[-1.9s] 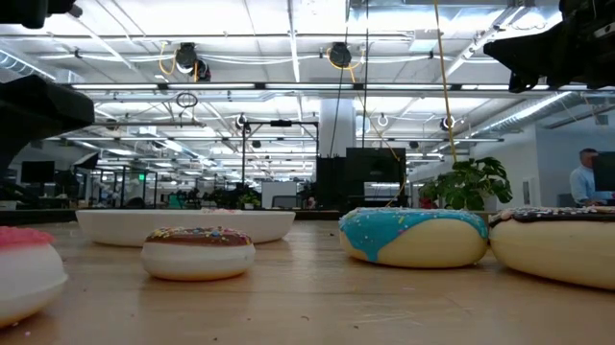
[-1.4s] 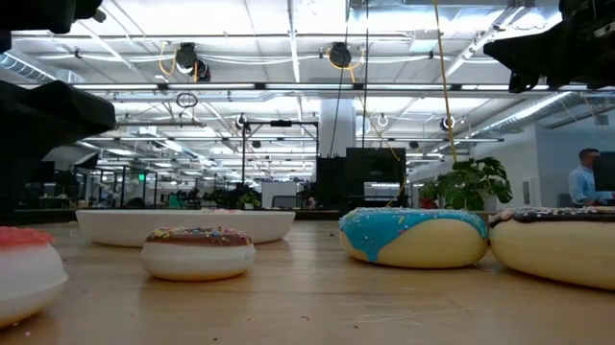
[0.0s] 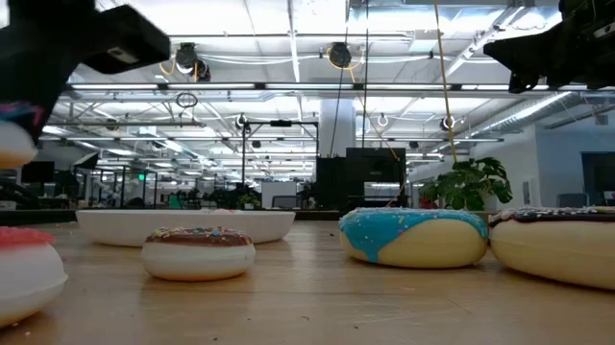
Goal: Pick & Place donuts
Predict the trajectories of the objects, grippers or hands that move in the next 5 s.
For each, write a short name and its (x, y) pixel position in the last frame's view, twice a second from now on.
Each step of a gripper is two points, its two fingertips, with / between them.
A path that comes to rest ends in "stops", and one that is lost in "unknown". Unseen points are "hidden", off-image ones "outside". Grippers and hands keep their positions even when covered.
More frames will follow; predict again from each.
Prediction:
blue frosted donut: (4, 136) (40, 45) (47, 44) (67, 51) (123, 59) (176, 63) (196, 69) (213, 72) (229, 71) (244, 70) (244, 70)
robot's left gripper: outside (83, 77)/outside (101, 74)/(10, 39) (97, 74)/(2, 40) (147, 91)/(89, 67) (195, 86)/(170, 72) (231, 88)/(213, 75) (236, 91)/(220, 78) (269, 85)/(260, 71) stops

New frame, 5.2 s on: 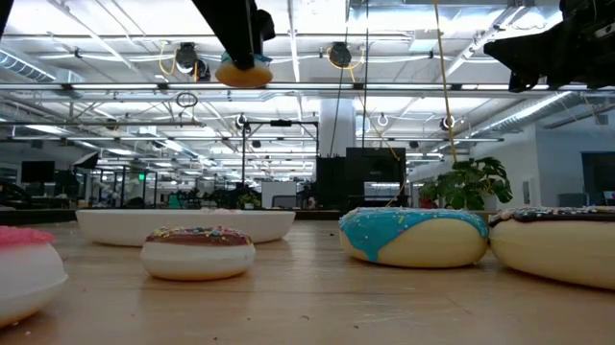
blue frosted donut: (244, 70) (256, 93) (237, 177) (230, 201) (227, 217) stops
robot's left gripper: (265, 87)/(256, 74) (270, 108)/(268, 100) (253, 186)/(248, 186) (245, 219)/(240, 223) (242, 237)/(236, 244) (247, 232)/(236, 243) (249, 220)/(232, 231) (264, 181)/(252, 181) (266, 179)/(257, 182) (263, 176)/(254, 174) (263, 122)/(255, 108)

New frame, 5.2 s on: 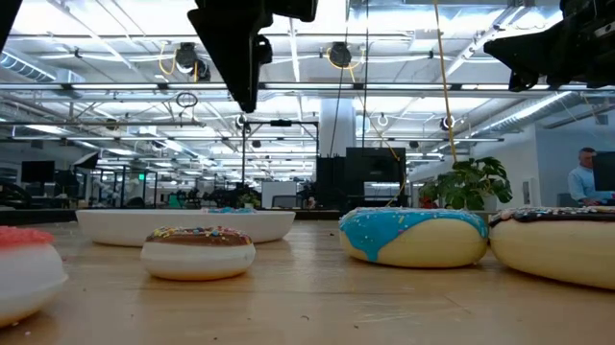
robot's left gripper: (253, 117)/(246, 108) (232, 108)/(231, 107) (188, 90)/(188, 89) outside (244, 17)/(244, 17) (241, 38)/(240, 37) (252, 35)/(251, 34) (268, 36)/outside (276, 46)/outside (255, 129)/(190, 104) (258, 153)/(179, 132)

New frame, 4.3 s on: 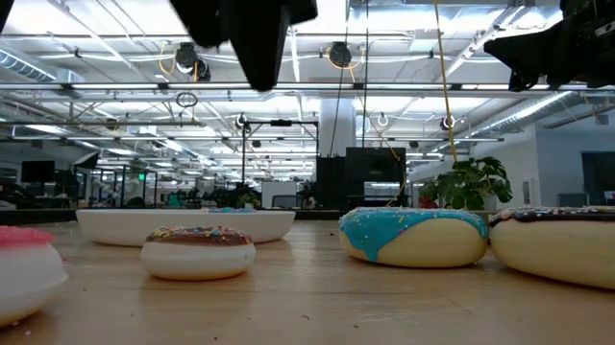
small chocolate sprinkle donut: (198, 254) (198, 254) (198, 254) (198, 254) (198, 254) (198, 254) (198, 254) (215, 248) (196, 239) (191, 177) (186, 116)
robot's left gripper: (268, 89)/(216, 44) (257, 151)/(184, 133) (269, 169)/(187, 156) (250, 217)/(157, 223) (265, 215)/(155, 225) (262, 253)/(160, 273) (257, 281)/(150, 304) (236, 287)/(174, 301) (217, 273)/(180, 278) (257, 119)/(221, 102) (240, 123)/(205, 110)

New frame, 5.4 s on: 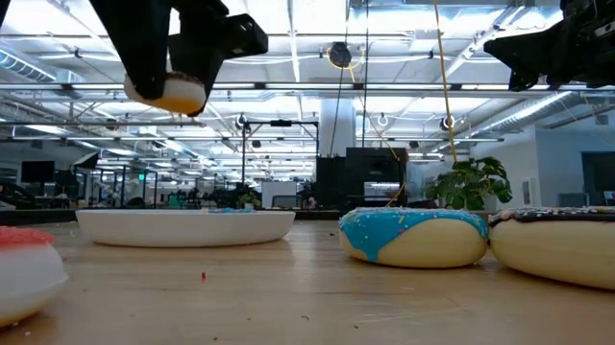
small chocolate sprinkle donut: (165, 92) (180, 55) (164, 47) (160, 93) (156, 147) (153, 190) (153, 207) (153, 215) (154, 222) stops
robot's left gripper: (192, 121)/(151, 106) (201, 83)/(170, 64) (185, 72)/(165, 60) (163, 128)/(147, 122) (181, 170)/(167, 167) (168, 210)/(154, 212) (175, 224)/(152, 232) (195, 183)/(170, 181) (193, 123)/(158, 98) (191, 114)/(150, 83) (191, 113)/(157, 72)

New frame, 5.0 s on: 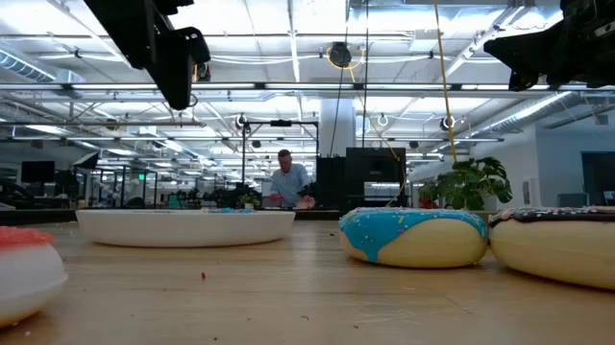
robot's left gripper: (191, 113)/(157, 72) (195, 113)/(164, 76) (226, 62)/outside outside (239, 1)/outside outside outside (192, 104)/outside (89, 207)/outside (124, 206)/outside (88, 295)/outside

